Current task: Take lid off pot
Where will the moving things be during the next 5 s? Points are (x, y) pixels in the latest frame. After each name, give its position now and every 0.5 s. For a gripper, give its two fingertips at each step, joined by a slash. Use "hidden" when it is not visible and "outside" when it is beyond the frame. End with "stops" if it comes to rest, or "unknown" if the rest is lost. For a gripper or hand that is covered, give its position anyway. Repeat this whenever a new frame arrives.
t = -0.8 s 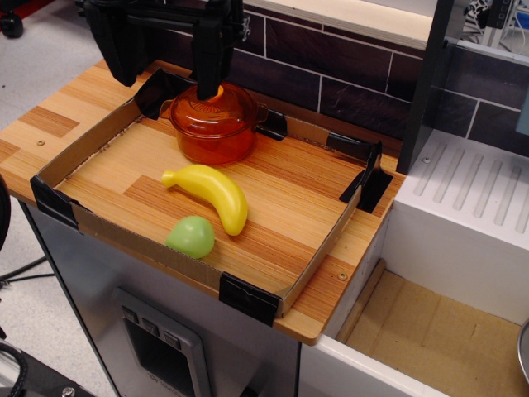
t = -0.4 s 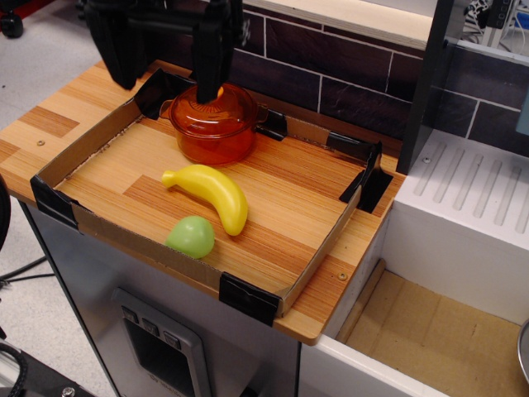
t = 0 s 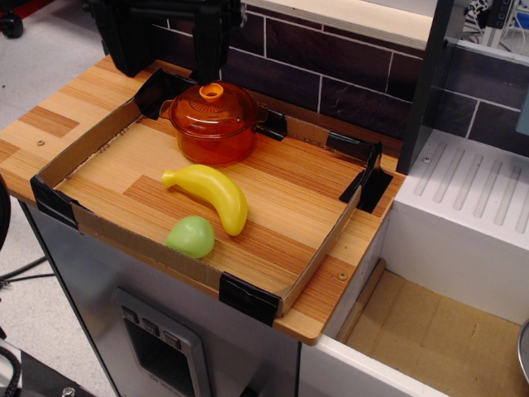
orange transparent pot lid: (213, 108) (213, 108) (213, 108) (213, 108) (213, 108) (213, 108) (211, 104) (205, 92) (198, 80) (261, 90) (283, 129)
black robot gripper: (131, 74)/(207, 83) (139, 35)/(207, 42) (149, 23)/(214, 27) (178, 71)/(239, 75) (188, 91)/(247, 94) (182, 99)/(240, 103) (178, 99)/(232, 103) (178, 86)/(221, 90) (178, 74)/(210, 78) (240, 83)/(274, 87) (261, 125)/(295, 130)

